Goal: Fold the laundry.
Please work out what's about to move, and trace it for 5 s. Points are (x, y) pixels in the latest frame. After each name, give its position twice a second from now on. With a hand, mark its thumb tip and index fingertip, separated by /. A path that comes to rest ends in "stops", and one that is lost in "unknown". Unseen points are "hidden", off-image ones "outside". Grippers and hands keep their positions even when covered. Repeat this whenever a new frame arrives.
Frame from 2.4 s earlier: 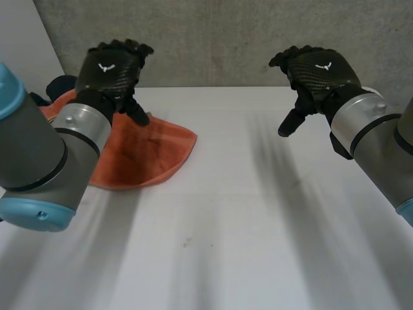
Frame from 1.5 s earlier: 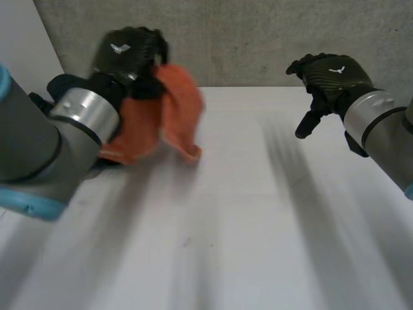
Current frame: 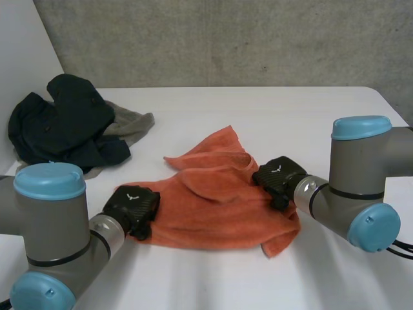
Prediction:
orange towel: (214, 200) (231, 172) (241, 155) (234, 165) (234, 165) (235, 164) (236, 163) (234, 167) (232, 192) (229, 196) (228, 195)
left robot hand: (143, 235)/(155, 213) (136, 184)/(145, 165) (127, 149)/(133, 119) (128, 200)/(138, 149) (128, 216)/(141, 170) (129, 204)/(142, 163) (136, 194)/(147, 169) (119, 139)/(128, 115) (106, 124)/(111, 106) (103, 103)/(108, 84) (109, 103)/(113, 85)
right robot hand: (277, 205)/(256, 182) (280, 142)/(262, 118) (280, 101)/(263, 68) (297, 188)/(276, 135) (305, 225)/(287, 182) (319, 209)/(303, 178) (328, 207)/(312, 179) (354, 165)/(340, 137) (366, 147)/(349, 112) (331, 210)/(311, 162) (311, 259)/(288, 208)

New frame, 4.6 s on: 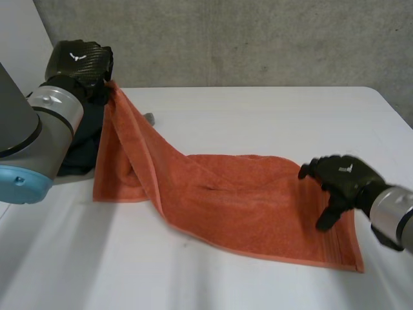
orange towel: (228, 195) (228, 195) (228, 195) (227, 191) (222, 179) (221, 153) (224, 119) (227, 85) (235, 149) (256, 182) (248, 160)
left robot hand: (103, 98)/(108, 79) (111, 104)/(114, 87) (110, 107)/(113, 90) (109, 107)/(112, 91) (103, 108)/(107, 90) (101, 103)/(106, 85) (105, 94)/(110, 76) (108, 85)/(114, 67) (113, 178)/(125, 153) (97, 205)/(115, 177) (116, 156)/(121, 132)
right robot hand: (321, 227)/(301, 176) (308, 267)/(285, 216) (307, 268)/(284, 217) (308, 246)/(289, 204) (332, 197)/(317, 170) (349, 155)/(336, 134) (351, 123)/(340, 102) (354, 92)/(344, 70) (355, 172)/(339, 149) (400, 189)/(378, 168) (342, 129)/(334, 111)

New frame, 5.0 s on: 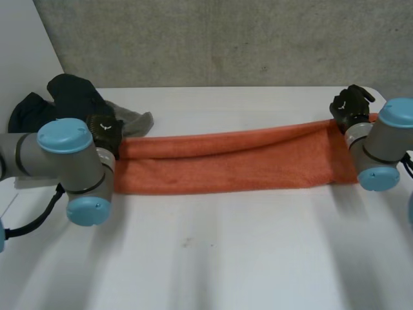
orange towel: (248, 160) (240, 157) (245, 160) (250, 163) (251, 164) (248, 163) (248, 163) (274, 164) (266, 166) (259, 167) (264, 167)
left robot hand: (116, 156)/(121, 132) (119, 134)/(123, 86) (120, 154)/(129, 104) (122, 174)/(134, 123) (122, 171)/(133, 123) (119, 163)/(127, 113) (120, 177)/(128, 125) (116, 176)/(124, 123) (143, 169)/(153, 115) (169, 163)/(183, 107) (184, 166)/(200, 111)
right robot hand: (342, 129)/(334, 111) (361, 106)/(349, 61) (366, 138)/(352, 94) (371, 171)/(354, 126) (373, 184)/(355, 140) (374, 180)/(357, 136) (365, 182)/(353, 156) (412, 154)/(405, 136) (357, 157)/(346, 126) (302, 161)/(287, 117) (316, 169)/(302, 135)

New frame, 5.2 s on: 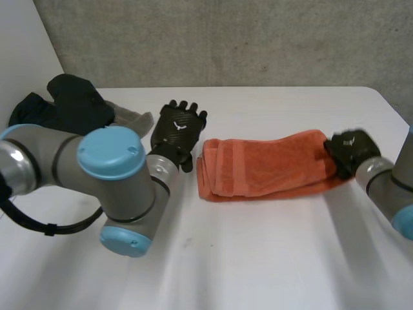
orange towel: (270, 167) (240, 167) (243, 167) (241, 169) (234, 170) (234, 170) (234, 171) (234, 171) (234, 168) (280, 134) (333, 133)
left robot hand: (187, 169)/(204, 115) (165, 149)/(177, 90) (237, 158)/(255, 103) (220, 180)/(232, 134) (197, 178)/(214, 130) (204, 183)/(216, 136) (199, 172)/(217, 121) (205, 167)/(239, 107) (202, 176)/(234, 118) (200, 179)/(232, 121) (205, 181)/(237, 122)
right robot hand: (341, 173)/(328, 150) (228, 195)/(186, 157) (287, 164)/(279, 114) (283, 170)/(274, 125) (266, 189)/(251, 145) (264, 174)/(249, 129) (269, 167)/(257, 119) (259, 210)/(254, 164) (252, 194)/(252, 160) (301, 135)/(305, 110) outside

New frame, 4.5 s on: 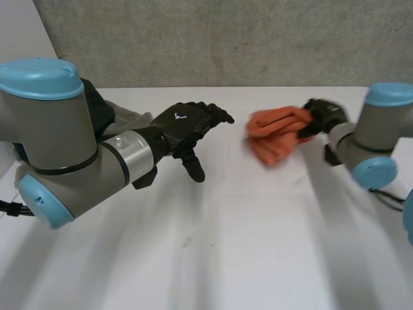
orange towel: (280, 134) (333, 133) (385, 133) stops
dark navy shorts: (66, 127) (66, 127) (66, 127) (66, 127) (67, 127) (69, 128) (73, 128) (142, 153) (235, 192) (232, 192) (242, 194)
left robot hand: (200, 179)/(232, 121) (205, 181)/(237, 122) (210, 183)/(243, 123) (166, 137)/(183, 74) (131, 118)/(142, 65) (103, 117)/(113, 83) (85, 111)/(95, 90) (130, 134)/(149, 101) (188, 190)/(216, 136) (160, 212)/(170, 160) (148, 221)/(157, 169)
right robot hand: (301, 135)/(305, 110) outside outside (338, 113)/(331, 61) (326, 132)/(314, 80) (306, 165)/(286, 111) (294, 183)/(271, 129) (303, 172)/(278, 123) (312, 166)/(289, 131) (307, 188)/(290, 164) (286, 175)/(256, 148)

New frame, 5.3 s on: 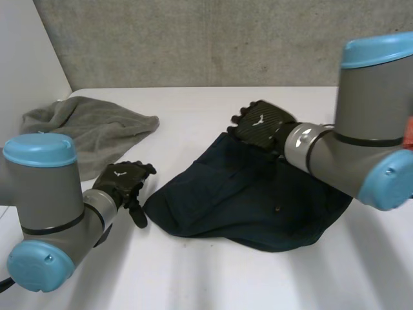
dark navy shorts: (250, 196) (256, 196) (259, 193) (256, 196) (245, 170) (207, 78) (204, 170) (207, 172) (209, 173) (212, 161) (213, 168)
left robot hand: (142, 224)/(154, 171) (152, 227)/(165, 179) (163, 201)/(173, 177) (159, 206)/(169, 184) (156, 164)/(166, 147) (133, 46)/(141, 38) (161, 220)/(174, 193) (155, 229)/(167, 204) (148, 238)/(160, 215) (125, 185)/(137, 161) (125, 157)/(136, 132)
right robot hand: (270, 161)/(230, 130) (248, 173)/(225, 156) (273, 141)/(259, 127) (273, 165)/(240, 134) (237, 173)/(217, 160) outside (291, 193)/(274, 170) (296, 199)/(280, 175) (301, 204)/(287, 179) (321, 167)/(303, 143) (317, 192)/(297, 157)

